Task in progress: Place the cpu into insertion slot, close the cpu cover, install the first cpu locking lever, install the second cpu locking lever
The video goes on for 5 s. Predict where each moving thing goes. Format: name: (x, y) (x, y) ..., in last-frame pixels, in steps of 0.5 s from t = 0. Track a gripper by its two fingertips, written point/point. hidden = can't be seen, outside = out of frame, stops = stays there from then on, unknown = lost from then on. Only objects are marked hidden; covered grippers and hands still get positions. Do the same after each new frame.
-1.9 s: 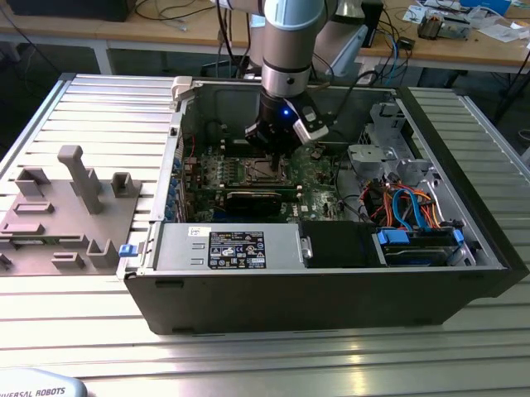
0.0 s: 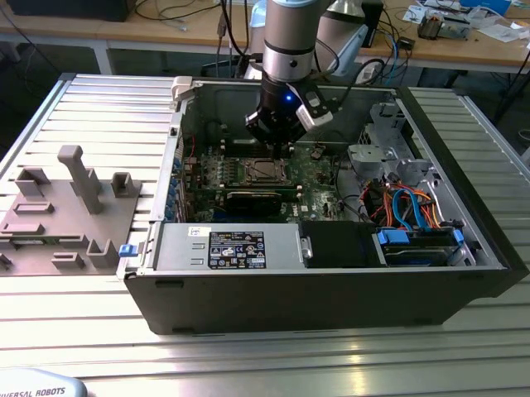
gripper: (276, 158)/(275, 158) (276, 158)/(275, 158) (276, 158)/(275, 158) (276, 159)/(276, 160) (276, 164)/(276, 164) (277, 170)/(277, 170) (277, 170)/(277, 170) (278, 175)/(278, 175) (271, 177)/(271, 177) (264, 178)/(263, 178) (259, 180)/(258, 180)

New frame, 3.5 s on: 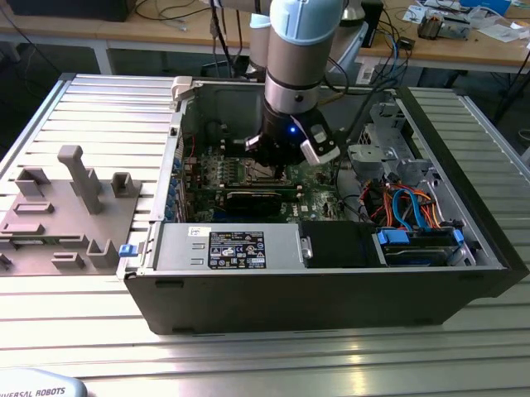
metal cpu locking lever: (261, 171) (258, 172) (255, 173) (252, 173) (249, 174) stops
gripper: (278, 175)/(278, 175) (271, 177)/(271, 177) (264, 178)/(263, 178) (259, 180)/(258, 180) (252, 181)/(252, 181) (247, 182)/(247, 182) stops

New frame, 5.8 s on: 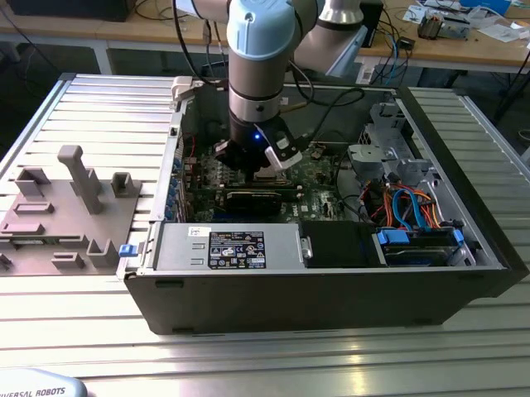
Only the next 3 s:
gripper: (252, 179)/(251, 179) (258, 177)/(258, 177) (264, 175)/(263, 175) (267, 172)/(267, 172) (268, 169)/(268, 169) (268, 165)/(268, 165) (269, 158)/(269, 158)

